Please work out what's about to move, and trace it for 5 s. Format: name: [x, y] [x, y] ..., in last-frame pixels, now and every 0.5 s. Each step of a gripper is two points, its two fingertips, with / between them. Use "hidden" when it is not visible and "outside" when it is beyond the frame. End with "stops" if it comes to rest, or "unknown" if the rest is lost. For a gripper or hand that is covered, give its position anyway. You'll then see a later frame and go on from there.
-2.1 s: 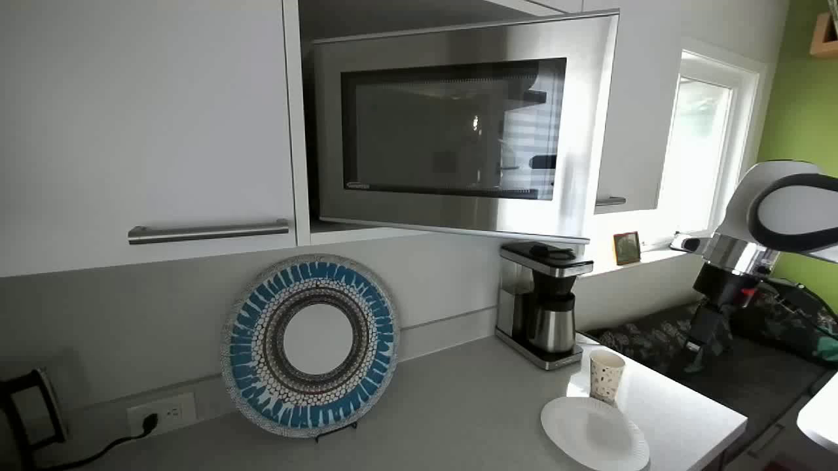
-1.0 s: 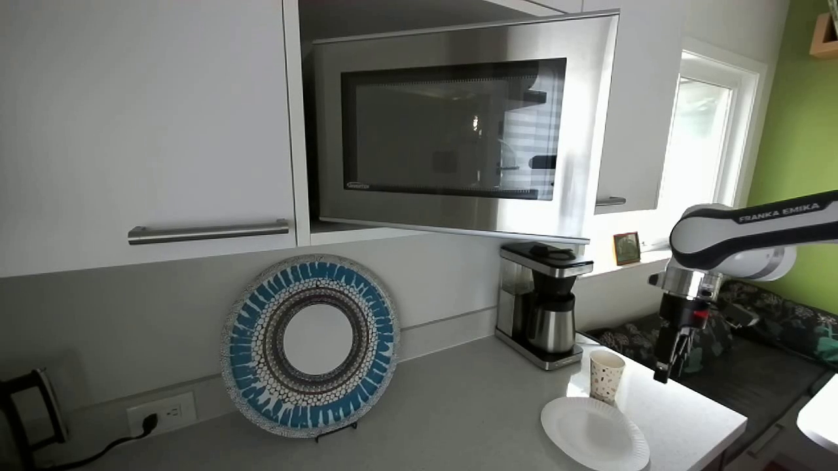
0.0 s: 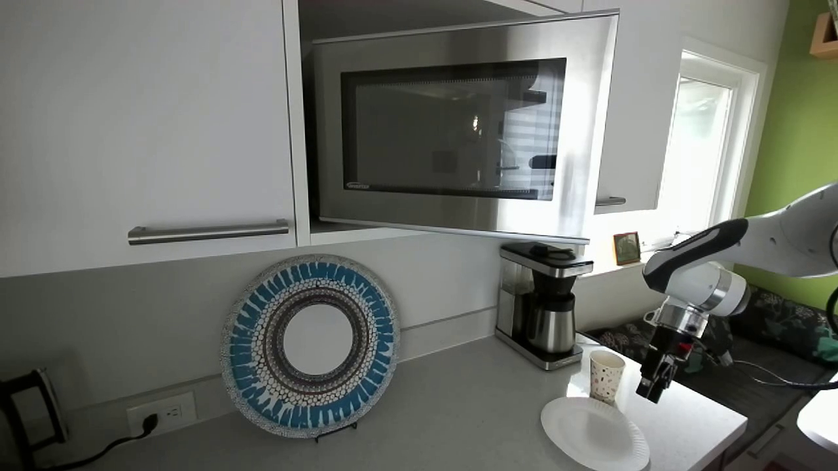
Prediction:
white paper plate: [594, 434] [594, 434] [594, 434] [594, 434] [593, 434] [593, 434] [584, 436] [586, 433] [597, 427] [607, 408] [617, 381]
gripper: [652, 401]/[642, 397] [649, 417]/[638, 406] [646, 419]/[634, 403] [637, 422]/[623, 403] [631, 422]/[617, 403] [630, 421]/[615, 403] [617, 427]/[610, 418] [609, 423]/[609, 423] [620, 413]/[620, 412] [639, 379]/[639, 378] [642, 359]/[642, 359]

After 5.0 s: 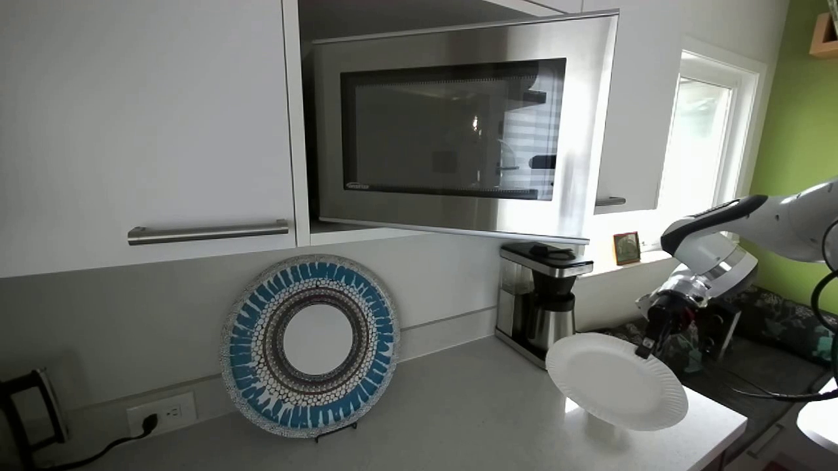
white paper plate: [617, 381] [608, 368] [596, 343] [587, 313] [587, 307] [587, 306] [583, 285] [558, 263] [547, 256] [552, 239] [548, 211]
gripper: [642, 359]/[642, 359] [642, 361]/[642, 361] [626, 332]/[626, 332] [623, 305]/[623, 305] [623, 306]/[623, 306] [622, 305]/[622, 305] [622, 281]/[622, 280] [600, 262]/[600, 261] [591, 256]/[591, 255] [595, 247]/[595, 246] [601, 213]/[602, 212]

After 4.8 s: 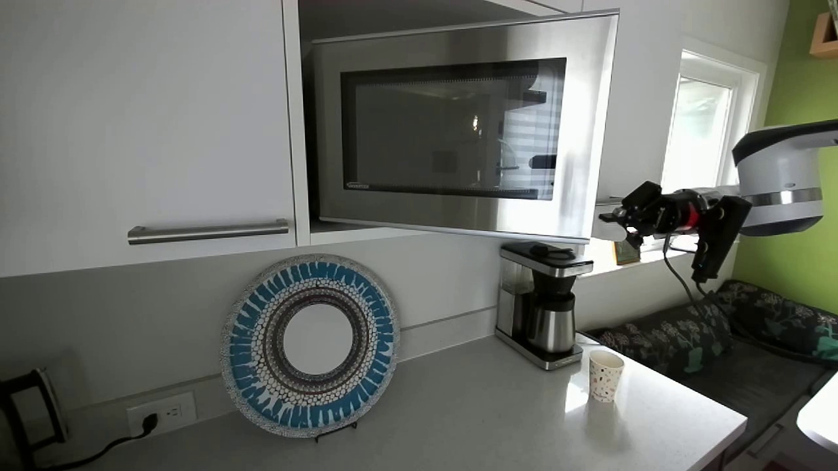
white paper plate: [559, 216] [530, 204] [506, 196] [493, 194] [483, 186] [460, 175] [449, 171] [439, 169] [437, 168] [431, 167] [416, 171]
gripper: [602, 225]/[602, 224] [585, 205]/[585, 205] [546, 206]/[546, 205] [546, 206]/[546, 205] [540, 203]/[540, 202] [512, 193]/[512, 193] [498, 187]/[498, 186] [487, 183]/[487, 183] [485, 180]/[485, 179] [482, 178]/[482, 177] [461, 182]/[461, 182]

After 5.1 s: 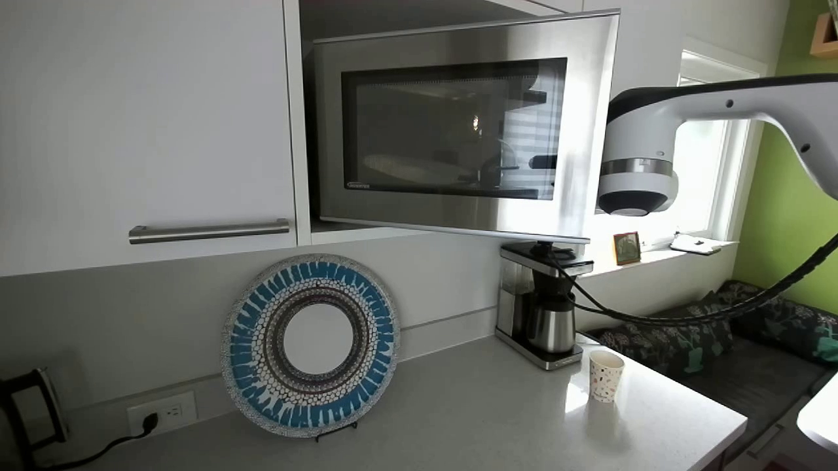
gripper: [459, 182]/[459, 181] [455, 179]/[455, 178] [448, 183]/[448, 182] [449, 184]/[449, 163] [466, 182]/[466, 140] [487, 163]/[490, 120] [520, 162]/[529, 118] [546, 158]/[561, 113] [551, 150]/[565, 102] [608, 135]/[622, 81] [621, 139]/[635, 88]

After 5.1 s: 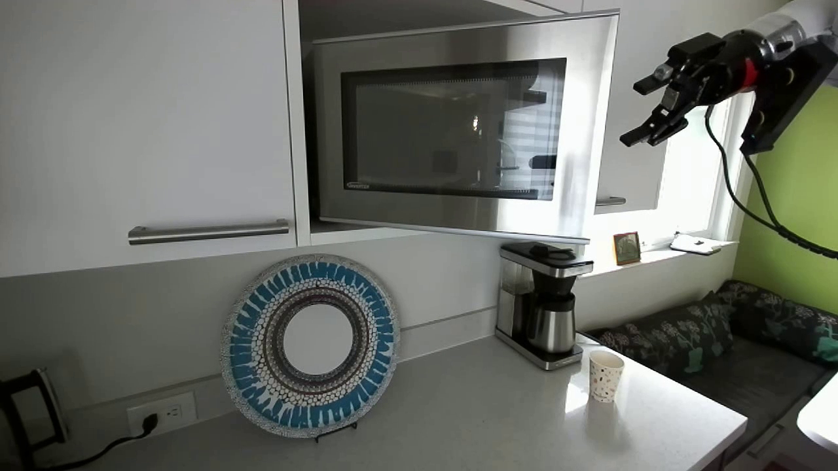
stainless steel microwave door: [461, 128] [461, 128] [461, 128] [461, 128] [461, 128] [461, 128] [461, 128] [460, 129] [457, 131] [449, 132] [439, 132]
gripper: [624, 143]/[637, 96] [655, 129]/[683, 91] [665, 113]/[702, 89] [665, 112]/[704, 91] [658, 82]/[691, 73] [642, 73]/[667, 72] [612, 63]/[618, 64] [582, 64]/[582, 64] [566, 74]/[566, 74] [548, 97]/[548, 97] [528, 100]/[521, 102]

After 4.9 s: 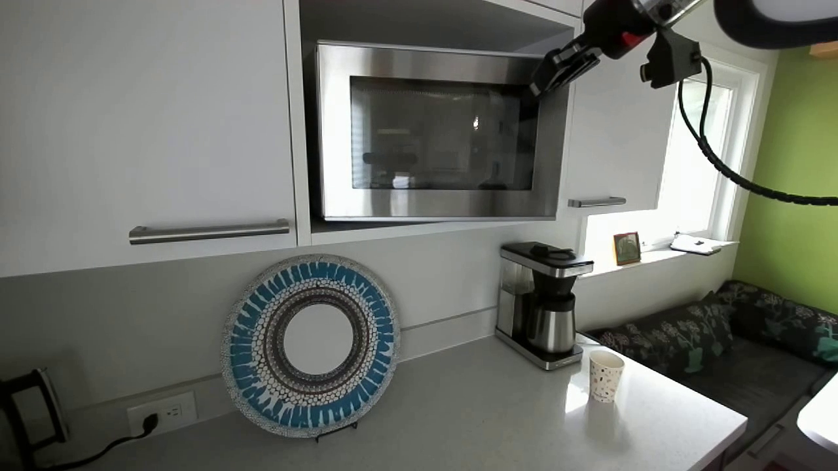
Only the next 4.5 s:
stainless steel microwave door: [440, 132] [431, 132] [428, 132] [425, 132] stops
gripper: [529, 101]/[525, 102] [527, 98]/[504, 103] [530, 95]/[502, 100] [537, 115]/[498, 115] [512, 119]/[486, 115] [489, 118]/[487, 117] [496, 117]/[482, 115] [519, 107]/[482, 107] [509, 109]/[484, 107] [493, 106]/[489, 106]

